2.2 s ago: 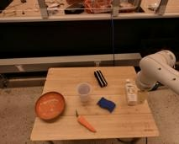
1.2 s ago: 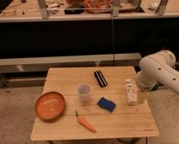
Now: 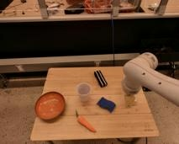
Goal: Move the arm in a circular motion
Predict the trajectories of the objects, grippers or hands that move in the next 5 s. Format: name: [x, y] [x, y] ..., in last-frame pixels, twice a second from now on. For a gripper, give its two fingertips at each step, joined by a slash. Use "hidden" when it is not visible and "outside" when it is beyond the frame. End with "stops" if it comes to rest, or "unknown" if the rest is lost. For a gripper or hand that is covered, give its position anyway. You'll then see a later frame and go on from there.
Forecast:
robot's right gripper: [126, 108]/[121, 87] [116, 107]/[110, 86] [105, 105]/[99, 85] [100, 99]/[93, 80] [97, 96]/[90, 78] [95, 92]/[88, 74] [97, 87]/[90, 70] [108, 87]/[102, 71] [114, 90]/[109, 73] [118, 94]/[113, 77] [118, 100]/[113, 81]

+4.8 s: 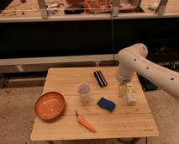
robot's right gripper: [119, 98]/[114, 80] [115, 103]/[109, 84] [110, 104]/[104, 85] [102, 104]/[96, 85] [95, 98]/[88, 81] [93, 95]/[85, 78] [94, 91]/[86, 75] [95, 88]/[88, 72] [98, 86]/[91, 71] [106, 87]/[101, 72] [113, 90]/[108, 74]

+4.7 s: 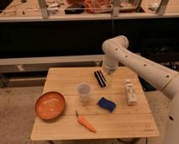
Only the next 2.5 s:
robot's right gripper: [107, 88]/[102, 72] [115, 92]/[110, 76] [118, 98]/[113, 80] [119, 104]/[113, 85] [111, 106]/[105, 87] [105, 105]/[98, 87]

